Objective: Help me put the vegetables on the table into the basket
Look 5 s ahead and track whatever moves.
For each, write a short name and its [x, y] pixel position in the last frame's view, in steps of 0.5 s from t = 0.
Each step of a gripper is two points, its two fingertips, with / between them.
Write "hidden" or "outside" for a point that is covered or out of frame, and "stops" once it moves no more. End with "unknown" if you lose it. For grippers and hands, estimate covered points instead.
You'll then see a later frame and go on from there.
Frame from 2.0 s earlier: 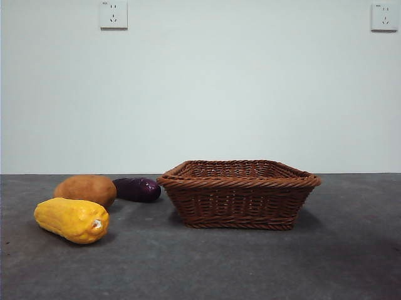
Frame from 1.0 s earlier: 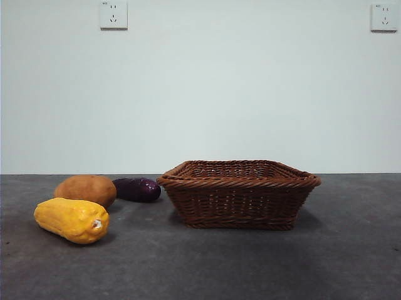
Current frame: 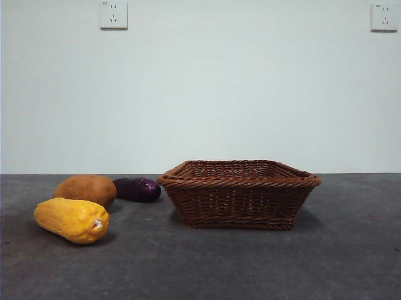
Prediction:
brown wicker basket: [239, 194] [239, 194] [239, 194] [239, 194] [241, 193] [257, 160] [280, 33] [288, 28] [291, 24] [294, 26] [292, 79]
yellow squash: [72, 220] [72, 220] [72, 220] [72, 220] [72, 220] [72, 220] [72, 220] [72, 220] [76, 220] [84, 221] [101, 144]
left gripper: outside outside outside outside outside [1, 71]/[35, 43] [7, 160]/[77, 127] [18, 215]/[99, 185] [39, 227]/[93, 201] [61, 221]/[97, 203] [86, 130]/[125, 125]
right gripper: outside outside [329, 44]/[383, 77] [264, 138]/[311, 156] [267, 178]/[299, 188] [280, 143]/[289, 145] [301, 14]/[309, 15] [306, 6]/[314, 8] [305, 3]/[314, 4] [308, 6]/[317, 7] [316, 55]/[324, 57]

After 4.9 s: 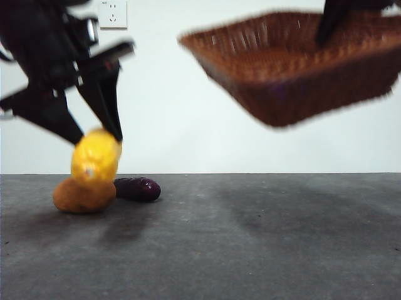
brown wicker basket: [296, 67] [269, 164] [246, 166] [244, 169] [251, 169] [261, 151] [292, 106] [304, 89] [304, 87] [302, 103] [267, 153]
yellow squash: [96, 158] [136, 45] [244, 146] [250, 162] [254, 160] [263, 140] [311, 90] [329, 72] [326, 71] [323, 94] [275, 144]
brown potato: [85, 194] [85, 194] [85, 194] [85, 194] [85, 194] [85, 194] [85, 194] [85, 194] [79, 195] [70, 160] [83, 59]
left gripper: [83, 144]/[120, 140] [112, 38]/[160, 20] [221, 145]/[253, 123] [219, 163]/[277, 120] [137, 80]/[190, 32] [24, 114]/[67, 111] [61, 155]/[87, 154] [80, 176]/[99, 178] [72, 185]/[99, 193] [59, 152]/[94, 162] [60, 56]/[110, 53]
right gripper: [319, 44]/[328, 45] [292, 137]/[301, 137] [276, 134]/[285, 135] [274, 134]/[283, 135] [276, 136]/[286, 136] [280, 118]/[290, 119] [315, 69]/[325, 71] [328, 50]/[338, 52] [325, 49]/[335, 51] [325, 65]/[335, 66] [290, 119]/[300, 120]

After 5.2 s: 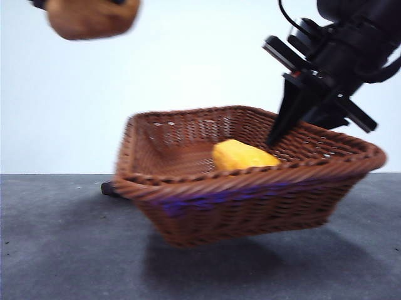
brown wicker basket: [247, 175] [219, 173] [221, 163] [280, 106] [329, 69] [332, 70] [332, 73] [332, 83] [318, 122] [248, 154] [189, 171]
yellow squash: [247, 164] [202, 164] [199, 159] [253, 112] [330, 79] [347, 81] [348, 85] [347, 95] [318, 130] [226, 161] [175, 179]
brown potato: [93, 14] [151, 109] [176, 133] [238, 90] [299, 54] [309, 56] [313, 59] [312, 70] [285, 108] [210, 138] [161, 154]
purple eggplant: [132, 189] hidden hidden [132, 189] [132, 189] [132, 189] [132, 189] [133, 171] [127, 91] [155, 57] [208, 101]
left gripper: [63, 13]/[120, 2] [137, 106]/[180, 109] [138, 127]/[191, 113] [101, 68]/[147, 51] [105, 140]/[150, 125] [106, 184]/[153, 172] [109, 192]/[150, 182] [122, 171]/[140, 163] [115, 88]/[137, 85] [137, 57]/[166, 46] [186, 95]/[217, 72]
right gripper: [268, 145]/[278, 146] [251, 141]/[261, 142] [254, 131]/[263, 131] [309, 87]/[318, 88] [366, 44]/[375, 46] [372, 41]/[381, 43] [373, 42]/[382, 44] [371, 52]/[380, 53] [347, 94]/[356, 96] [283, 132]/[292, 133] [243, 146]/[252, 147]

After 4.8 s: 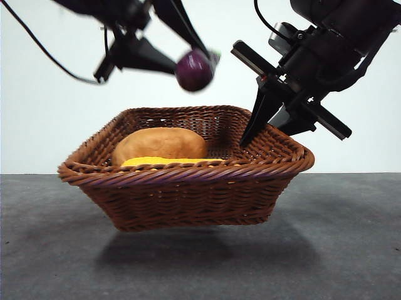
brown wicker basket: [187, 169] [193, 174] [204, 167] [303, 122] [333, 169] [332, 197] [328, 196] stops
yellow squash: [172, 176] [179, 183] [187, 175] [280, 129] hidden hidden hidden hidden hidden hidden hidden
brown potato: [159, 151] [164, 159] [175, 152] [270, 111] [304, 156] [308, 182] stops
purple eggplant: [196, 70] [224, 138] [237, 149] [321, 108] [350, 159] [351, 189] stops
left gripper: [180, 71]/[209, 57] [193, 125]/[228, 92] [152, 31]/[185, 21] outside outside outside outside outside outside outside outside
right gripper: [242, 146]/[251, 146] [244, 147]/[253, 148] [252, 145]/[261, 146] [334, 98]/[342, 99] [359, 150]/[367, 152] [356, 181]/[365, 182] [347, 155]/[378, 166] outside outside outside outside

